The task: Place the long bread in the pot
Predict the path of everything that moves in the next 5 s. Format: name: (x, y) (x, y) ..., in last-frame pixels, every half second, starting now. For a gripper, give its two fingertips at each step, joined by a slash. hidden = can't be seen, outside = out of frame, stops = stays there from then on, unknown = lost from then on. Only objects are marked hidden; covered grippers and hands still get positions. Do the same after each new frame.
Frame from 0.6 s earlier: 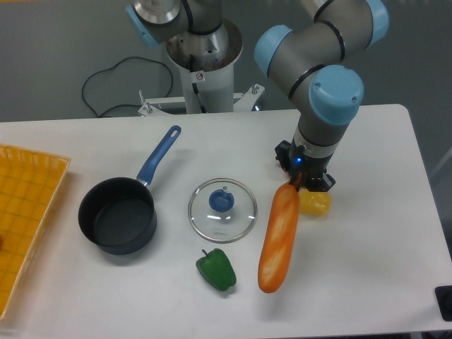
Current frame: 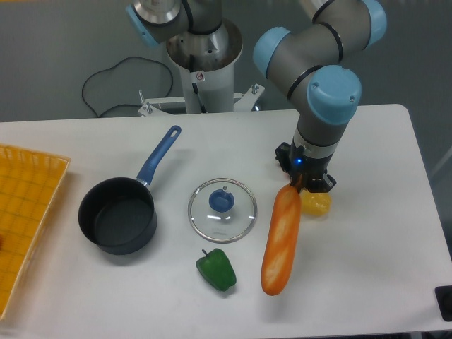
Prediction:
long bread loaf: (283, 230) (279, 229) (274, 227) (254, 215) (220, 197) (184, 181) (156, 175) (144, 174) (143, 174) (136, 178) (129, 181)
gripper: (297, 188)/(297, 188) (295, 189)/(295, 189) (290, 187)/(290, 187) (273, 178)/(273, 178) (236, 156)/(236, 156) (201, 142)/(201, 142) (172, 139)/(172, 139) (162, 137)/(162, 137) (161, 141)/(161, 141) (155, 145)/(155, 145) (146, 148)/(146, 148)

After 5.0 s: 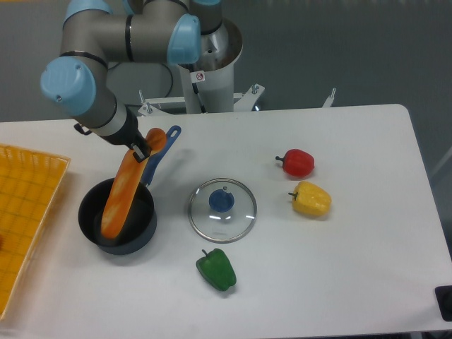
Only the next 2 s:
long bread loaf: (129, 181) (134, 182) (139, 184) (139, 186) (136, 190)
gripper: (146, 148)/(146, 148) (140, 151)/(140, 151) (149, 165)/(133, 135) (149, 165)/(131, 135) (146, 169)/(128, 139)

